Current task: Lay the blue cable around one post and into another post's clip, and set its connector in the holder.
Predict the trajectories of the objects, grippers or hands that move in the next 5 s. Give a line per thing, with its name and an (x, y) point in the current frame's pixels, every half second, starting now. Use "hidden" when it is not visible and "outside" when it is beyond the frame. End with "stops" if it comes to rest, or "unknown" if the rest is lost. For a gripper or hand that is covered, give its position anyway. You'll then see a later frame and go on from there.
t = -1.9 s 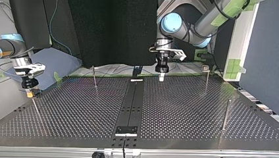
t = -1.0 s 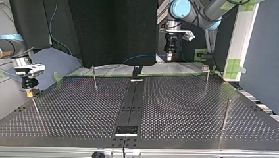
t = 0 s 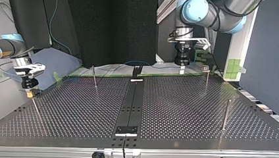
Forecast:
blue cable: (114, 70) (116, 69) (119, 69) (123, 70) (128, 71) (136, 76) (140, 79) (141, 80) (142, 81) (143, 79) (145, 79)
robot's left gripper: (181, 73) (182, 79) (188, 86) (203, 93) (215, 101) (236, 111) (246, 119) (250, 123) (250, 123) (256, 121) (247, 116)

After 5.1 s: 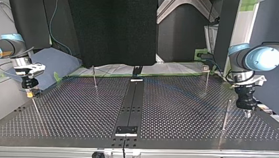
robot's left gripper: (248, 116) (236, 114) (236, 113) (234, 110) (232, 109) (239, 109) (240, 110) (234, 101) (230, 96) (230, 95) (237, 103)

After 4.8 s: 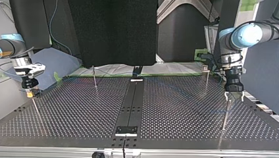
blue cable: (150, 79) (150, 79) (149, 81) (150, 86) (151, 88) (153, 87) (155, 86) (156, 84) stops
robot's left gripper: (235, 100) (242, 108) (247, 114) (230, 105) (210, 91) (209, 85) (207, 82) (209, 81) (214, 78) (219, 78) (215, 74)

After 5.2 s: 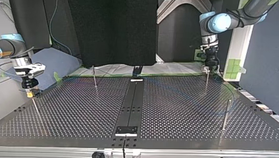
robot's left gripper: (212, 72) (216, 69) (204, 60) (194, 60) (194, 65) (189, 66) (180, 64) (174, 57) (168, 46) (161, 44) (154, 40)

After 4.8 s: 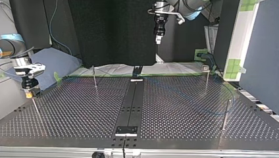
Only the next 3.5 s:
robot's left gripper: (157, 42) (148, 36) (144, 32) stops

